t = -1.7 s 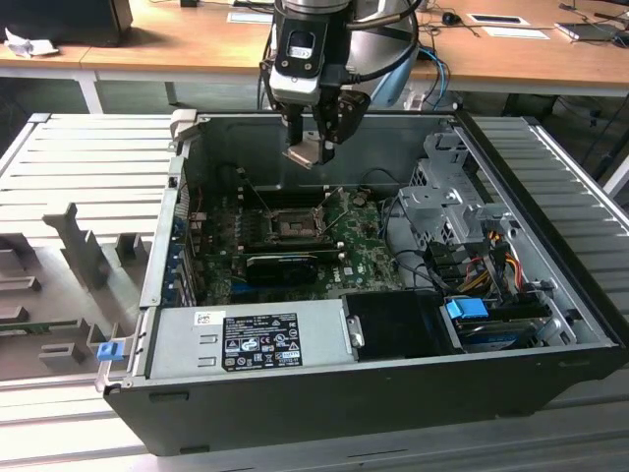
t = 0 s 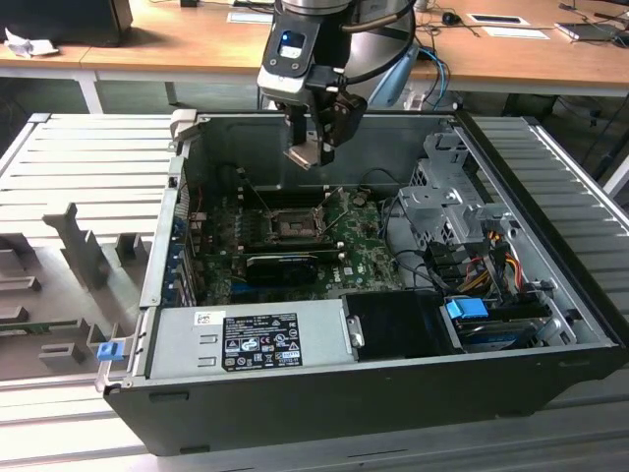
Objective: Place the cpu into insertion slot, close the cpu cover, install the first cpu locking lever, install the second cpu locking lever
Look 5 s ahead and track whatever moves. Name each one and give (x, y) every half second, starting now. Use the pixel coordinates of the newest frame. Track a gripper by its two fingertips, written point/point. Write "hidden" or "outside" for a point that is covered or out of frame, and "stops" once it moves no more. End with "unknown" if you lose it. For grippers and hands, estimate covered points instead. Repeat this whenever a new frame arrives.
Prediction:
silver CPU chip: (308, 153) (308, 154) (308, 155) (309, 156) (309, 158) (309, 159) (309, 159) (309, 160) (309, 162) (309, 165) (309, 169)
gripper: (335, 173)/(310, 155) (335, 173)/(311, 155) (334, 175)/(313, 156) (334, 177)/(314, 157) (333, 179)/(316, 158) (333, 179)/(316, 158) (333, 180)/(317, 159) (332, 181)/(317, 160) (332, 182)/(319, 161) (331, 185)/(319, 163) (330, 189)/(321, 166)

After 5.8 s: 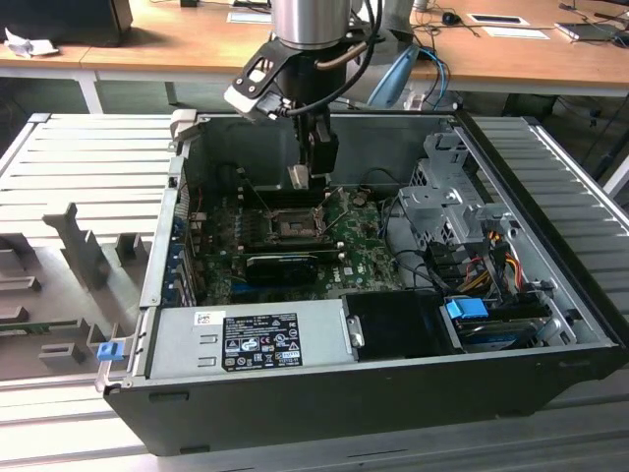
silver CPU chip: (309, 175) (307, 181) (306, 187) (305, 192) (304, 196) (304, 199) (304, 201) (303, 203) (301, 208) (299, 211) (298, 215)
gripper: (327, 199)/(319, 176) (323, 206)/(315, 183) (321, 215)/(315, 192) (320, 218)/(315, 195) (320, 220)/(315, 197) (319, 223)/(314, 201) (319, 225)/(314, 202) (319, 228)/(314, 205) (316, 232)/(312, 209) (313, 236)/(310, 214) (309, 241)/(306, 218)

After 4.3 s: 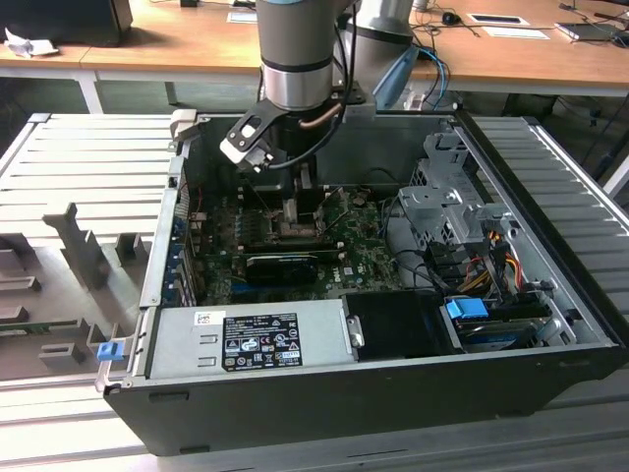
silver CPU chip: (300, 209) (299, 213) (297, 218) (296, 221) stops
gripper: (314, 234)/(310, 212) (311, 238)/(308, 216) (308, 243)/(305, 221) stops

